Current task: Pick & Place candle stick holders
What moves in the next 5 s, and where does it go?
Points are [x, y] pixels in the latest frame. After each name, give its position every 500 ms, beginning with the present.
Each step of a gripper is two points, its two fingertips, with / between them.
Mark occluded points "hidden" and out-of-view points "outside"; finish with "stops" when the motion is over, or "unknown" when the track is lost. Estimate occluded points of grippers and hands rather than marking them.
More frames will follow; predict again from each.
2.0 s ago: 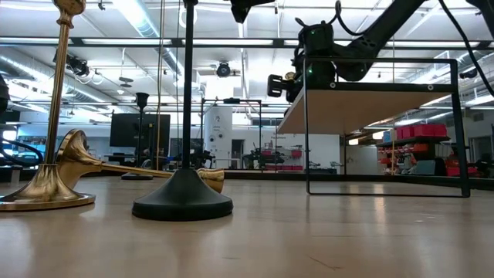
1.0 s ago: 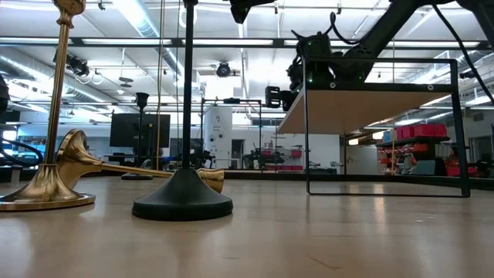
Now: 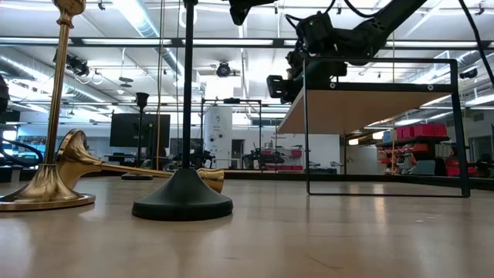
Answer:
black candlestick holder: [140, 138] [140, 138] [140, 138] [140, 138] [140, 138] [140, 138] [140, 138] [140, 138] [140, 138] [144, 138] [162, 114]
robot's left gripper: outside outside outside [219, 14]/[219, 9] [143, 79]/[145, 78] [121, 112]/[126, 112] [120, 110]/[135, 110] [129, 118]/[143, 119] [140, 132]/[148, 133] [147, 133]/[148, 133] [175, 105]/[175, 105]
robot's right gripper: [280, 102]/[289, 102] [282, 108]/[295, 107] [289, 91]/[299, 91] [302, 39]/[304, 49] [318, 8]/[314, 24] outside/[311, 15] outside/[311, 15] outside/[310, 13] outside/[310, 13] outside/[310, 13] [312, 5]/[309, 20]

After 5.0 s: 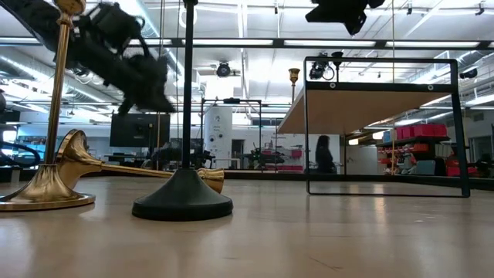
black candlestick holder: [162, 114] [201, 17] [263, 5] [263, 6] [262, 7] [259, 17] [259, 17] [260, 14] [263, 12] [270, 12] [293, 15]
robot's left gripper: [175, 105]/[175, 105] outside outside outside outside outside outside outside outside outside outside
robot's right gripper: [312, 5]/[309, 20] outside outside/[272, 2] outside outside outside/[266, 1] outside/[267, 0] outside outside outside outside

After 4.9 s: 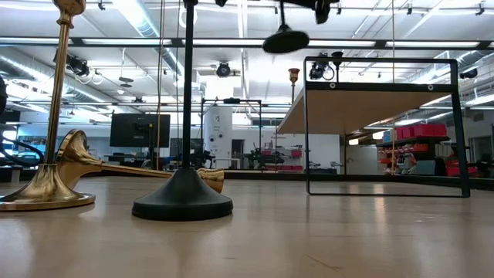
black candlestick holder: [282, 12] [342, 24] [367, 37] [363, 52] [358, 63] [354, 63] [357, 63] stops
robot's left gripper: outside [255, 4]/outside stops
robot's right gripper: outside [337, 18]/[337, 18] [358, 48]/[358, 48] [348, 67]/[348, 67] [346, 81]/[346, 81] [344, 80]/[344, 80] [345, 83]/[345, 83] [348, 84]/[348, 84] [348, 86]/[350, 87] [348, 78]/[351, 83] [358, 71]/[362, 77]

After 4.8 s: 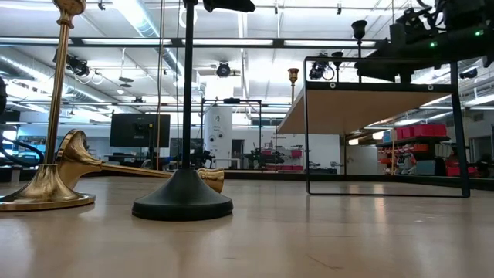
robot's left gripper: [256, 7]/outside [253, 11]/outside [250, 14]/[253, 1] [235, 36]/[238, 25] [235, 34]/[238, 21] [233, 26]/[233, 9] [228, 24]/[227, 5] [197, 2]/outside [145, 29]/[130, 16] [71, 42]/[46, 27] [73, 42]/[46, 14]
robot's right gripper: [352, 69]/[356, 75] [366, 66]/[368, 72] [398, 4]/[386, 18] outside outside outside outside outside stops

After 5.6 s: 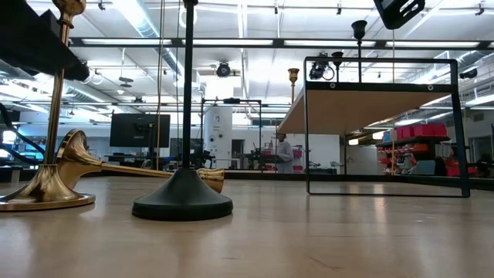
gold candlestick holder: [56, 107] [66, 83] [103, 12] [173, 5] [223, 4] [240, 6] [239, 6] [253, 11] [290, 22] [305, 37] [305, 55]
robot's left gripper: [85, 59]/[73, 44] [91, 41]/[90, 40] outside outside outside outside outside outside outside outside outside
robot's right gripper: outside outside outside outside outside outside outside outside [281, 13]/[281, 13] [303, 48]/[303, 48] [300, 66]/[300, 66]

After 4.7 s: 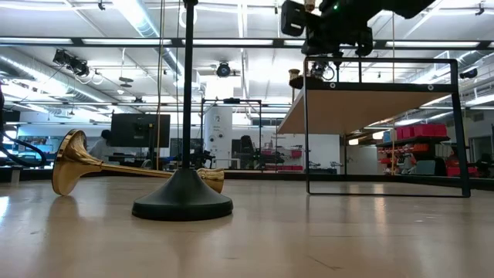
gold candlestick holder: [307, 43] [304, 61] [306, 65] stops
robot's left gripper: outside outside outside outside outside outside outside outside outside outside [179, 24]/[173, 6]
robot's right gripper: [303, 52]/[303, 52] [299, 70]/[299, 70] [303, 74]/[303, 74] [303, 82]/[303, 82] [297, 83]/[298, 83] [298, 82]/[306, 82] [298, 80]/[307, 80] [296, 76]/[311, 76] [287, 61]/[310, 62] outside outside

